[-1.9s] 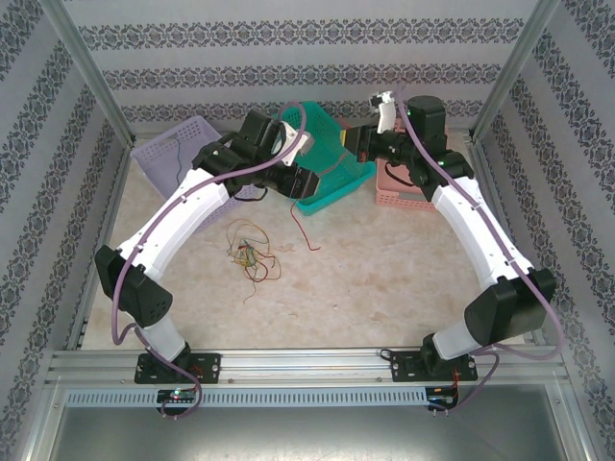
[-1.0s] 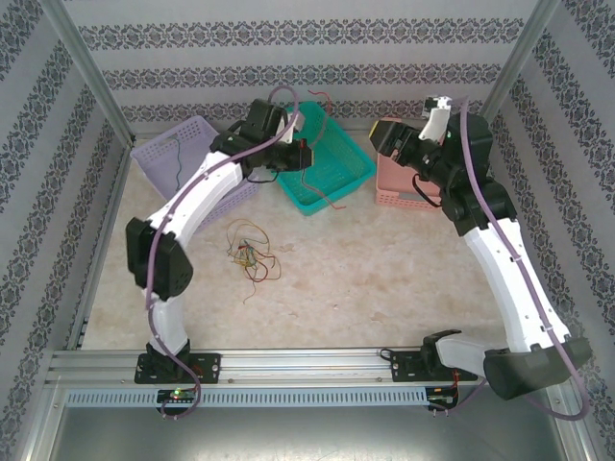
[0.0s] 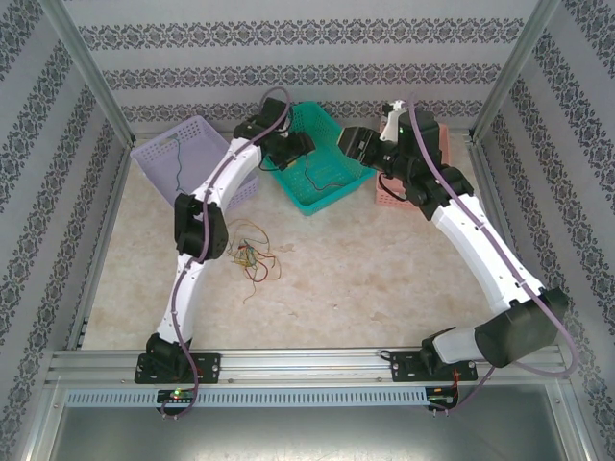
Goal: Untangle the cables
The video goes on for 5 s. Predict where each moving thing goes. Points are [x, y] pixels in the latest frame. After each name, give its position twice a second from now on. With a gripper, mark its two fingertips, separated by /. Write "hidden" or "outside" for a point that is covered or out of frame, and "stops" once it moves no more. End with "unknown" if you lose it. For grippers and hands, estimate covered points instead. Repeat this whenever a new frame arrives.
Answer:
red cable: [258, 264] [258, 264] [258, 264] [256, 263] [253, 260] [249, 256] [253, 244] [251, 241] [241, 241] [231, 248] [223, 257]
yellow cable: [250, 257] [250, 257] [250, 257] [249, 257] [248, 256] [247, 255] [254, 241] [254, 237] [265, 232] [292, 228] [307, 226]
yellow cable: [248, 246] [248, 246] [248, 246] [248, 245] [248, 244] [249, 243] [252, 232] [249, 227] [238, 228] [225, 238] [218, 249]
green cable: [247, 253] [247, 253] [247, 253] [247, 252] [246, 250] [246, 248] [252, 234] [249, 230] [237, 230] [226, 237] [217, 247]
robot's left gripper: [293, 160]/[309, 150] [232, 218]/[252, 202] [231, 259]/[249, 242] [239, 259]/[250, 247] [245, 247]/[246, 247] [249, 234]/[249, 233] [252, 221]/[253, 220] [254, 219]/[254, 219] [230, 214]/[230, 214] [222, 233]/[223, 232] [209, 245]/[209, 244]
robot's right gripper: [342, 136]/[358, 142] [329, 212]/[346, 213] [309, 251]/[323, 253] [303, 249]/[317, 253] [301, 248]/[313, 253] [282, 262]/[295, 261] [268, 258]/[280, 258] [261, 245]/[267, 246] [304, 238]/[305, 238] [395, 202]/[395, 202] [438, 179]/[439, 179]

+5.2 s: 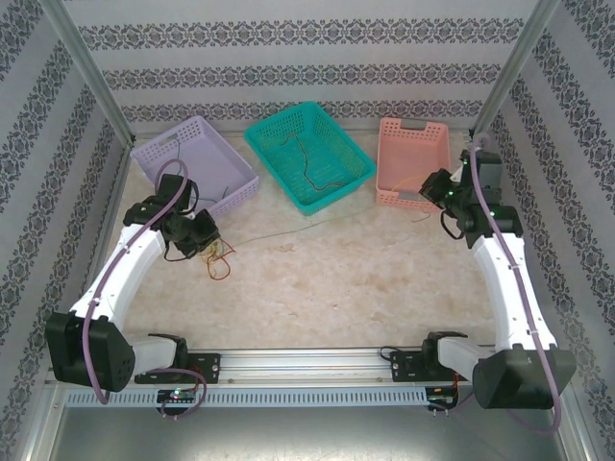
red cable: [220, 261] [246, 207] [249, 207] [252, 207] [252, 200] [251, 193] [246, 206] [231, 233] [227, 249] [256, 224] [263, 218]
yellow cable: [313, 225] [290, 235] [287, 232] [285, 229] [285, 231] [296, 232] [314, 230] [336, 237] [352, 242] stops
yellow cable: [215, 254] [240, 199] [244, 198] [248, 198] [249, 196] [263, 196] [300, 207] [334, 223] [362, 237] [370, 237] [378, 237]
green cable: [214, 252] [238, 202] [242, 201] [246, 201] [246, 195] [248, 191] [275, 203] [322, 217] [359, 229] stops
robot's left gripper: [215, 239]/[215, 239] [237, 188]/[237, 188] [246, 189]/[246, 189] [247, 188]/[247, 187] [241, 179]/[241, 178] [231, 173]/[231, 172] [205, 223]/[205, 223] [175, 237]/[175, 237] [206, 226]/[206, 226] [232, 203]/[232, 203] [240, 196]/[240, 195]
robot's right gripper: [428, 183]/[428, 183] [360, 223]/[372, 228] [284, 208]/[299, 201] [267, 213]/[278, 207] [281, 221]/[281, 221] [320, 203]/[320, 203] [337, 219]/[337, 219] [399, 213]/[400, 213] [399, 218]/[399, 219] [334, 228]/[351, 236] [286, 229]/[299, 244]

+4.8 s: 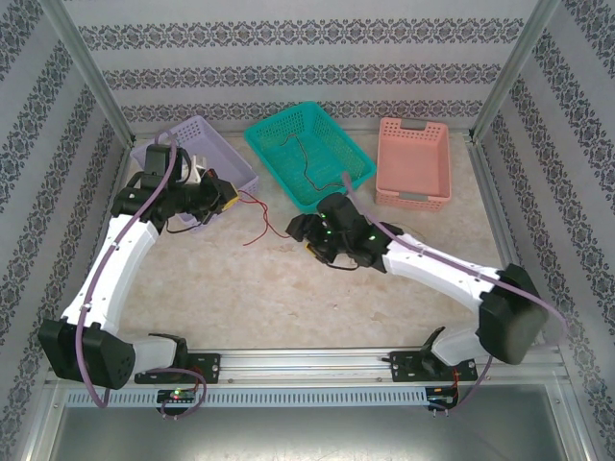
red cable: [262, 218] [264, 218] [266, 221] [269, 223] [274, 223] [279, 225] [282, 231] [277, 230] [284, 210] [301, 169] [304, 166]
robot's left gripper: [238, 196]/[238, 196] [240, 195]/[240, 195] [239, 199]/[239, 199] [247, 238]/[248, 237] [236, 238]/[248, 219] [249, 235]/[262, 219] [257, 248]/[271, 236] [264, 246]/[264, 246] [233, 183]/[233, 183] [257, 142]/[257, 142] [288, 128]/[288, 128]
robot's right gripper: [291, 231]/[306, 245] [291, 223]/[298, 233] [307, 219]/[307, 219] [324, 159]/[324, 159] [309, 147]/[310, 147] [296, 160]/[297, 160] [291, 166]/[291, 166] [297, 171]/[297, 170] [364, 241]/[364, 241] [364, 208]/[365, 208] [347, 150]/[348, 151]

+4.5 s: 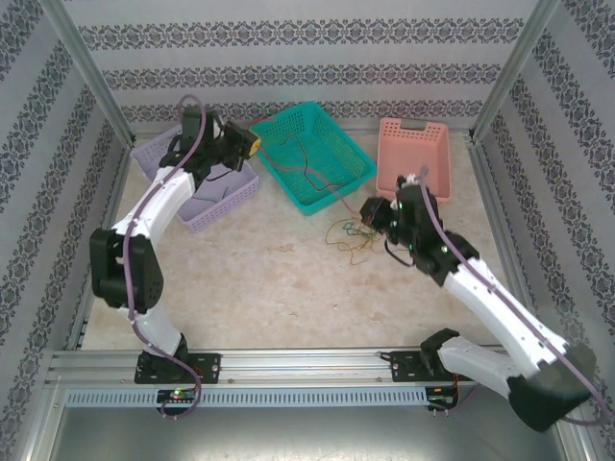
yellow cable: [352, 242] [352, 242] [352, 242] [352, 242] [352, 242] [352, 242] [352, 242] [324, 247] [281, 260] [285, 260] [287, 257]
yellow cable: [378, 237] [378, 237] [378, 237] [378, 237] [378, 237] [378, 237] [378, 237] [347, 245] [291, 260] [288, 265] [286, 266]
green cable: [357, 229] [357, 229] [357, 229] [357, 229] [357, 229] [358, 229] [360, 230] [332, 238] [288, 256] [293, 251] [296, 246]
robot's left gripper: [258, 141]/[258, 141] [288, 129]/[288, 129] [282, 141]/[292, 123] [280, 140]/[292, 122] [316, 227]/[334, 217] [342, 224]/[360, 216] [354, 230]/[361, 229] [312, 239]/[312, 239] [284, 244]/[284, 244] stops
robot's right gripper: [364, 206]/[365, 206] [347, 151]/[347, 151] [336, 157]/[346, 161] [367, 153]/[378, 159] [387, 223]/[396, 235] [375, 220]/[383, 231] [377, 218]/[384, 228] [378, 215]/[387, 222] [324, 235]/[334, 239] [299, 236]/[309, 246] [297, 247]/[297, 247]

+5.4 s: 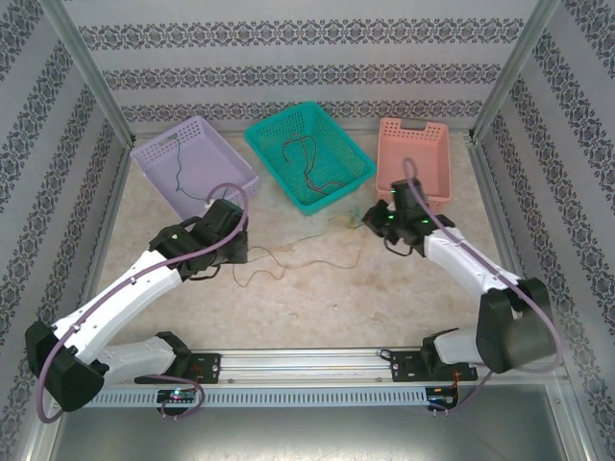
yellow cable: [307, 239] [308, 240] [240, 249] [205, 239] [257, 215] [286, 223] [290, 225] [291, 225] [295, 228] [299, 231] [305, 234]
yellow cable: [301, 263] [351, 259] [353, 255] [350, 257] [344, 257] stops
green cable: [353, 219] [400, 225] [425, 227] [411, 233] [385, 254] stops
robot's left gripper: [237, 246]/[237, 246] [206, 245]/[206, 245] [145, 216]/[145, 216] [181, 192]/[181, 192] [233, 171]/[233, 171] [273, 184]/[273, 184] [277, 184]/[278, 184] [278, 185]/[278, 185] [290, 203]/[290, 203] [301, 211]/[301, 211] [303, 215]/[303, 215]
robot's right gripper: [364, 220]/[365, 221] [417, 226]/[418, 226] [441, 231]/[441, 231] [427, 232]/[429, 233] [394, 212]/[408, 220] [310, 201]/[321, 212] [289, 203]/[297, 214] [296, 208]/[300, 216] [308, 213]/[308, 228] [303, 189]/[299, 214] [327, 169]/[323, 181]

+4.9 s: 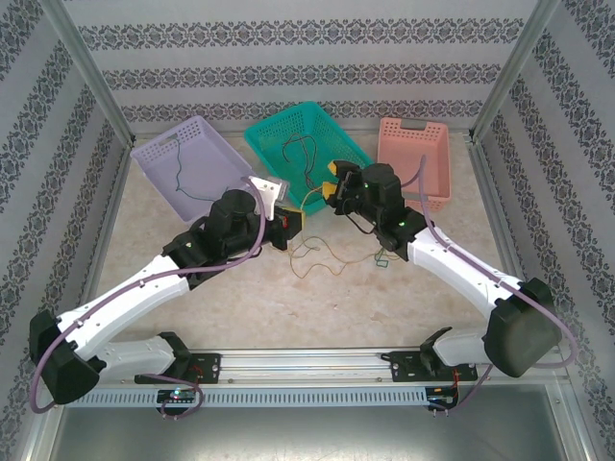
yellow cable: [303, 233] [315, 237] [328, 240] [336, 246] [345, 241] [354, 218] [365, 195] [375, 178] [372, 181] [364, 186] [340, 195]
yellow cable: [342, 257] [344, 256] [346, 255] [346, 255] [350, 255] [359, 252] [364, 252] [368, 255] [366, 254] [360, 253] [336, 252]
robot's left gripper: [304, 215]/[304, 215] [303, 217]/[303, 217] [262, 226]/[285, 224] [264, 239]/[286, 240] [282, 236]/[302, 236] [273, 213]/[297, 209] [294, 219]/[313, 213] [299, 238]/[319, 222] [319, 285]/[331, 259] [309, 265]/[310, 264] [256, 243]/[257, 243]
robot's right gripper: [330, 167]/[324, 183] [331, 175]/[331, 176] [356, 185]/[356, 185] [365, 200]/[365, 200] [371, 186]/[371, 187] [371, 101]/[371, 101] [375, 55]/[375, 56] [395, 7]/[395, 7] [390, 14]/[390, 14] [396, 24]/[396, 24] [370, 63]/[370, 63]

